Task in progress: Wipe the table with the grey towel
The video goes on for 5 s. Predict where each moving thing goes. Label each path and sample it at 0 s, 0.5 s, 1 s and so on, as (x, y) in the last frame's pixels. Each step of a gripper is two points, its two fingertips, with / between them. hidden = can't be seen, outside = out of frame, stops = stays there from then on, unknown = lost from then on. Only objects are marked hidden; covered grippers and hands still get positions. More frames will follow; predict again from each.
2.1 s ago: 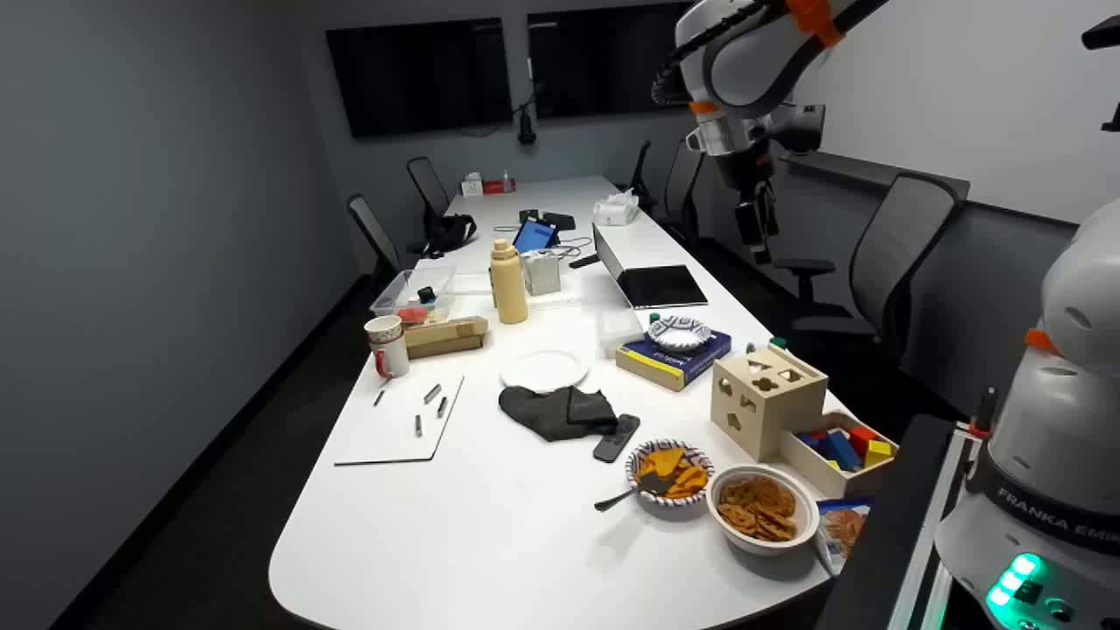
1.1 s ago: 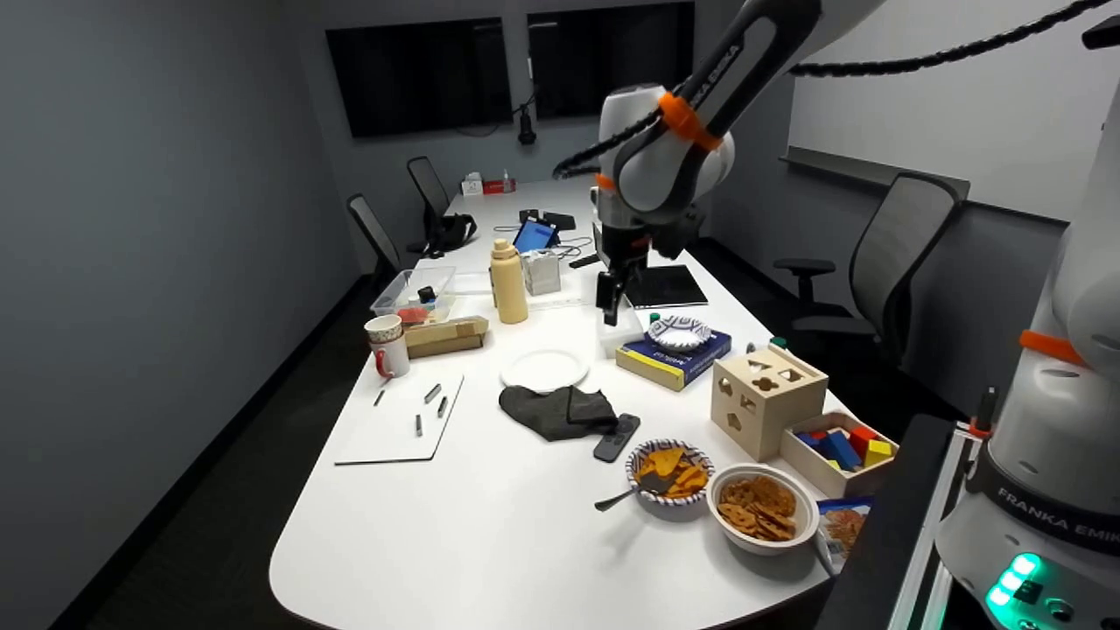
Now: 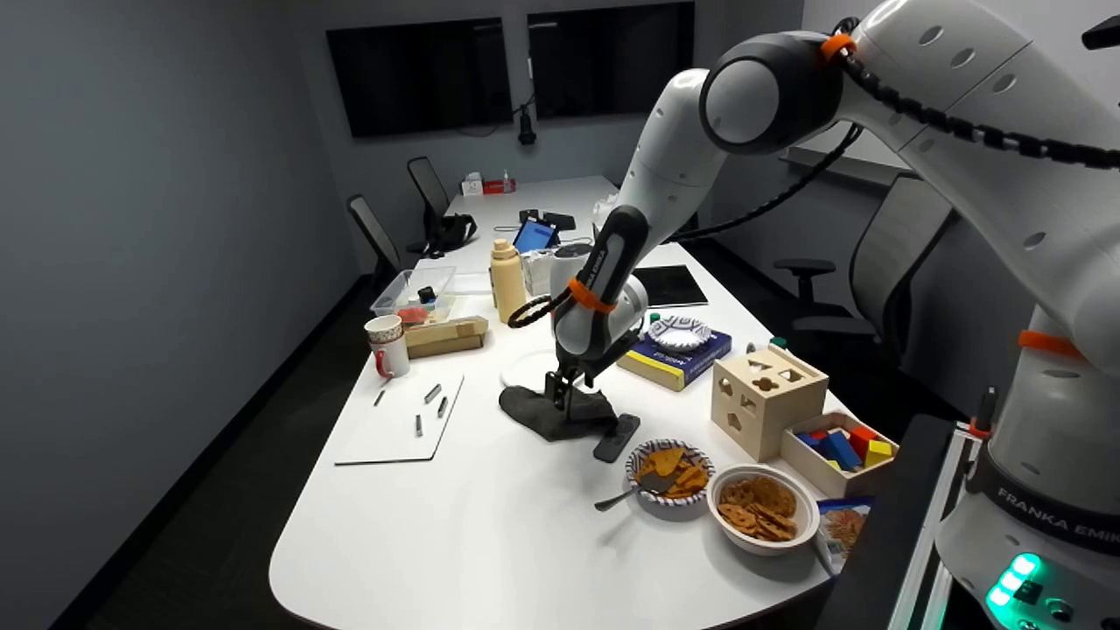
dark grey towel: (558, 413) (558, 413) (566, 408) (595, 391) (597, 397) (598, 404) (617, 404) (635, 404) (633, 403) (622, 409) (644, 413)
white plate: (544, 369) (544, 369) (547, 366) (556, 354) stops
black remote control: (616, 437) (616, 437) (616, 437) (616, 437) (616, 439) (616, 441) (620, 447) (623, 452) stops
gripper: (587, 386)/(561, 407) (584, 405)/(568, 418) (576, 404)/(573, 406) (613, 386)/(611, 388) (631, 386)/(629, 388) (615, 405)/(613, 407) (630, 419)/(628, 421) (665, 406)/(662, 408) (653, 403)/(651, 405) (633, 410)/(631, 412) (672, 418)/(669, 421)

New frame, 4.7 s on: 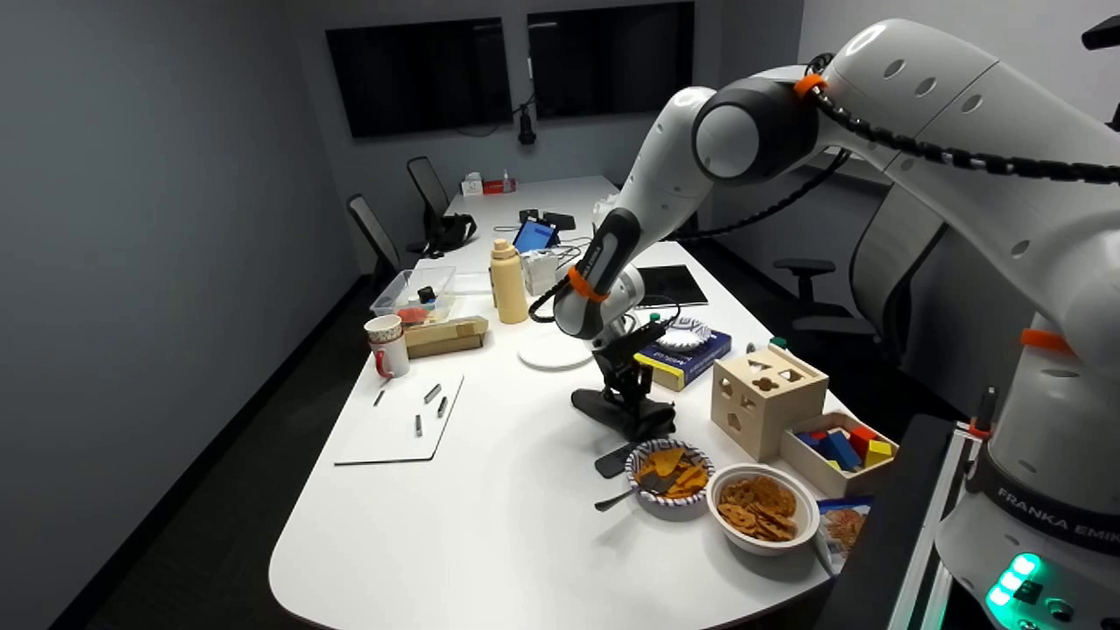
dark grey towel: (625, 415) (660, 411) (665, 407) (660, 411) (668, 417) (668, 408) (644, 402) (643, 401) (643, 400) (634, 399) (625, 408)
gripper: (646, 415)/(644, 417) (690, 415)/(687, 418) (689, 410)/(686, 412) (670, 416)/(667, 418) (691, 423)/(688, 425) (691, 413)/(688, 415) (657, 407)/(654, 409) (649, 412)/(646, 414) (664, 407)/(661, 408) (652, 399)/(649, 401) (636, 412)/(634, 413)

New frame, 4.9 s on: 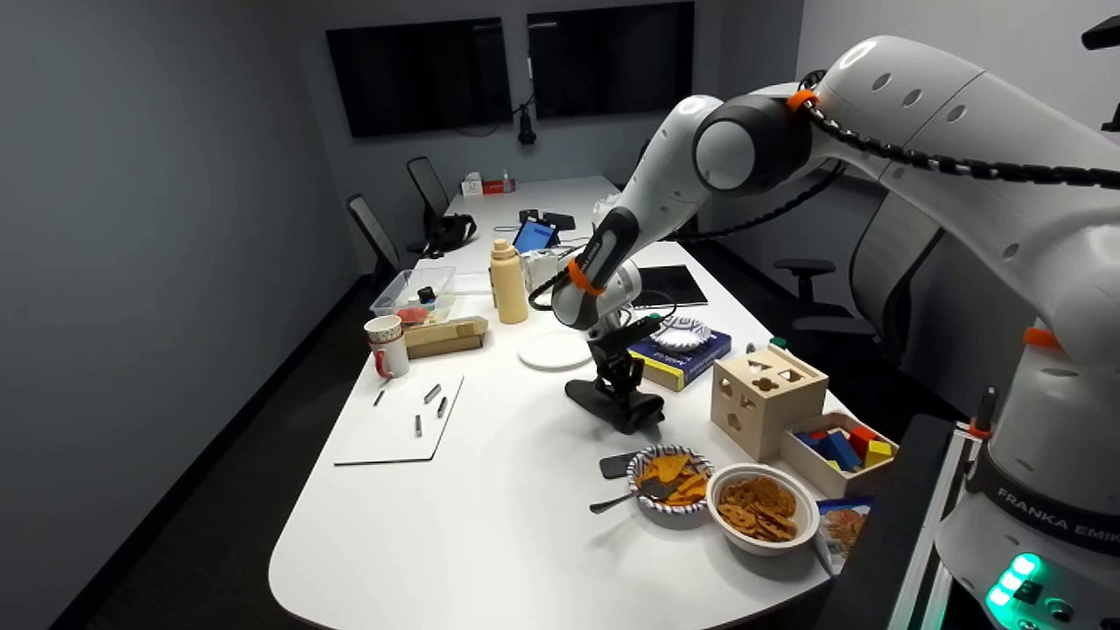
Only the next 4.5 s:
dark grey towel: (616, 404) (650, 417) (645, 410) (637, 402) (635, 415) (660, 407) (625, 401) (606, 406) (591, 412) (575, 418)
gripper: (634, 407)/(632, 408) (673, 421)/(670, 423) (695, 412)/(692, 414) (653, 406)/(651, 407) (656, 417)/(653, 419) (682, 410)/(679, 412) (647, 403)/(644, 405) (593, 413)/(590, 415) (595, 409)/(582, 416) (599, 375)/(570, 392)

